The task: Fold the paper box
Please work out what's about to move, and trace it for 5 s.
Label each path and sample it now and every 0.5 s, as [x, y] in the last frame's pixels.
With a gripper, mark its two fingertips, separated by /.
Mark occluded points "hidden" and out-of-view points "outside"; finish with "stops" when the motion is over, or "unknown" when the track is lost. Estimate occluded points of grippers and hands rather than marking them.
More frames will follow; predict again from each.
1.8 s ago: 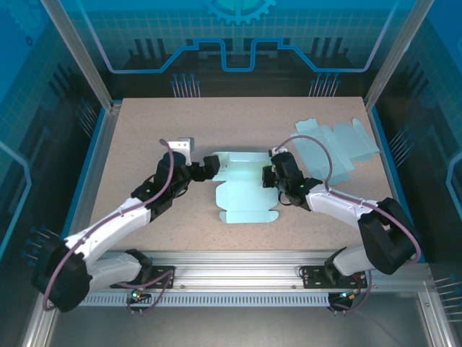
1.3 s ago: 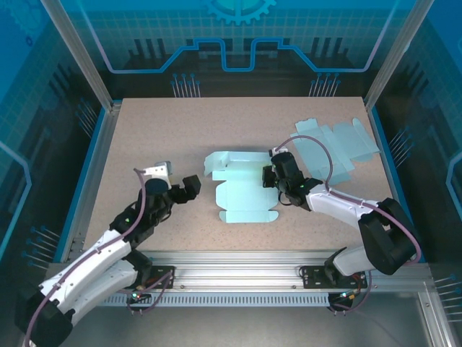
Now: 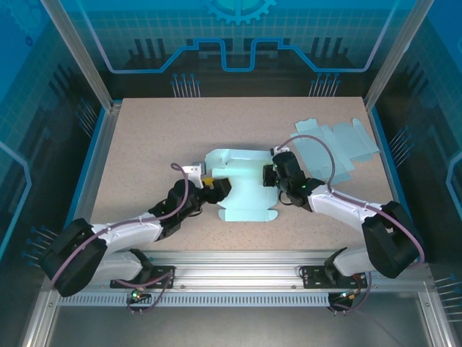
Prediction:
light blue paper box: [244, 184] [246, 187] [243, 192] [242, 193] [241, 194] [240, 193] [240, 194] [238, 191] [239, 191] stops
robot's left gripper: [214, 179]/[229, 179] [220, 172]/[234, 173] [223, 172]/[235, 174] [225, 172]/[238, 175] [210, 171]/[227, 172] [188, 172]/[203, 173] [157, 166]/[171, 161] [188, 163]/[200, 162] [206, 168]/[216, 169] [208, 174]/[218, 176] [211, 174]/[221, 178]
robot's right gripper: [267, 168]/[269, 168] [266, 169]/[268, 169] [262, 173]/[264, 173] [260, 173]/[262, 172] [260, 174]/[262, 174] [260, 173]/[261, 173] stops

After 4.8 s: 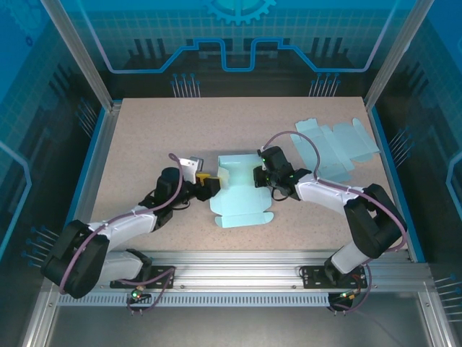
light blue paper box: [243, 190] [240, 189] [238, 187] [234, 185] [234, 186] [231, 187] [227, 187] [224, 187] [222, 187] [233, 187] [239, 193]
robot's left gripper: [210, 176]/[221, 180] [213, 172]/[222, 176] [213, 166]/[218, 168] [211, 169]/[212, 169] [209, 172]/[210, 172] [202, 174]/[204, 174] [199, 176]/[200, 176] [197, 175]/[198, 174] [192, 174]/[193, 173] [192, 173]/[196, 171] [193, 168]/[203, 164]
robot's right gripper: [257, 172]/[259, 172] [254, 174]/[256, 173] [255, 171]/[257, 171] [254, 168]/[256, 168] [253, 165]/[255, 165] [248, 165]/[249, 165] [243, 166]/[245, 166] [241, 167]/[243, 166] [237, 166]/[239, 166] [244, 166]/[246, 165] [253, 166]/[255, 166]

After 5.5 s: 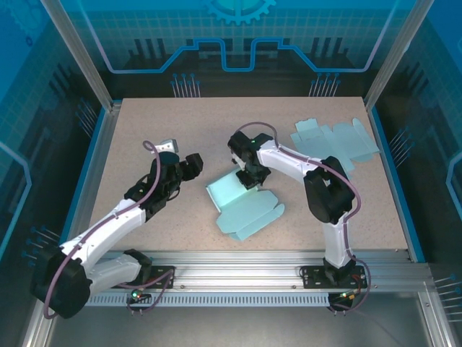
light blue paper box: [244, 202] [248, 208] [246, 203] [244, 199] [243, 196] [241, 192] [242, 194] [242, 196] [240, 191] [236, 189] [232, 192]
robot's left gripper: [179, 162]/[196, 157] [190, 171]/[207, 167] [201, 178]/[214, 177] [202, 176]/[215, 176] [210, 170]/[223, 177] [224, 183]/[224, 183] [224, 184]/[224, 184] [224, 184]/[225, 185] [220, 183]/[224, 185] [196, 165]/[212, 169] [165, 162]/[187, 162]
robot's right gripper: [251, 185]/[253, 184] [253, 196]/[256, 193] [246, 190]/[252, 185] [247, 186]/[250, 183] [250, 190]/[253, 187] [249, 192]/[254, 188] [244, 185]/[251, 180] [245, 184]/[248, 182] [247, 182]/[248, 181] [250, 180]/[251, 179] [244, 180]/[245, 179]

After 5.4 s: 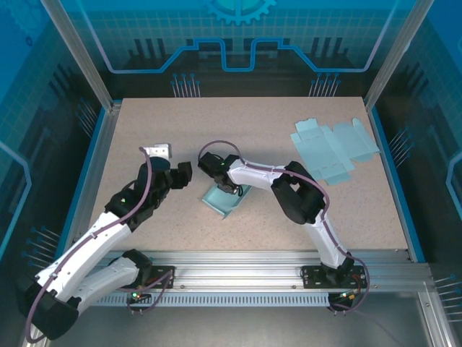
light blue paper box: [228, 194] [224, 197] [225, 198] [228, 199] [232, 198] [245, 192] [253, 187] [253, 187] [253, 187] [250, 185] [246, 182]
robot's left gripper: [163, 164]/[185, 164] [161, 176]/[181, 173] [165, 186]/[181, 183] [175, 200]/[184, 197] [190, 208]/[198, 207] [210, 214]/[218, 213] [216, 205]/[227, 205] [200, 174]/[211, 173] [209, 174]/[217, 173] [209, 183]/[217, 182] [209, 192]/[217, 190]
robot's right gripper: [236, 182]/[238, 179] [228, 186]/[234, 173] [215, 174]/[225, 159] [235, 163]/[259, 144] [279, 185]/[307, 182] [264, 190]/[288, 191] [276, 165]/[299, 168] [299, 195]/[322, 203] [272, 224]/[290, 229] [248, 213]/[266, 217] [246, 194]/[264, 198]

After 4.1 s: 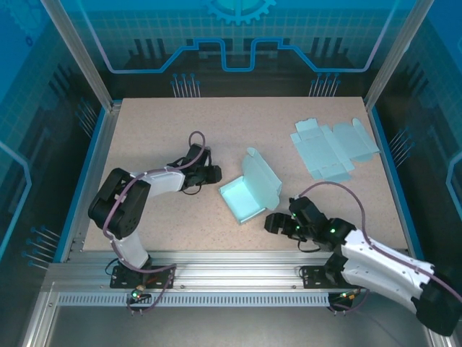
light blue paper box: [253, 187] [249, 184] [246, 182] [244, 180] [244, 180] [244, 180] [244, 180] [246, 179] [244, 174] [244, 160] [240, 155]
robot's left gripper: [209, 175]/[218, 174] [209, 184]/[217, 183] [211, 192]/[219, 191] [202, 186]/[212, 185] [198, 166]/[209, 171] [213, 159]/[223, 167] [216, 160]/[224, 167] [220, 164]/[223, 166] [224, 164]/[224, 164] [224, 151]/[224, 151] [220, 146]/[220, 146]
robot's right gripper: [268, 223]/[286, 228] [246, 212]/[264, 216] [248, 191]/[266, 194] [255, 183]/[274, 185] [272, 172]/[293, 169] [268, 174]/[287, 167] [265, 173]/[279, 167] [266, 172]/[275, 168] [268, 168]/[269, 168] [267, 152]/[267, 152] [259, 141]/[259, 141]

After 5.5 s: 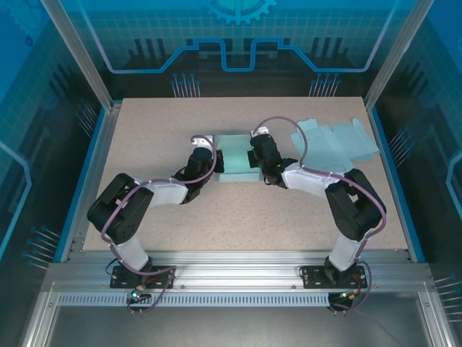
light blue paper box: [238, 158] [238, 160] [237, 166] [236, 168] [235, 169] stops
robot's left gripper: [219, 151]/[219, 151] [220, 155]/[221, 155] [219, 160]/[220, 160] [219, 163]/[220, 163] [219, 163]/[220, 163] [218, 177]/[220, 177] [208, 191]/[218, 191] [199, 189]/[212, 188] [183, 173]/[201, 173] [185, 146]/[212, 147] [196, 151]/[221, 153]
robot's right gripper: [257, 148]/[258, 148] [258, 151]/[259, 151] [258, 157]/[258, 157] [257, 160]/[258, 160] [256, 159]/[257, 159] [254, 178]/[254, 178] [252, 178]/[253, 178] [251, 180]/[254, 179] [246, 191]/[261, 185] [245, 187]/[270, 178] [268, 158]/[295, 155]

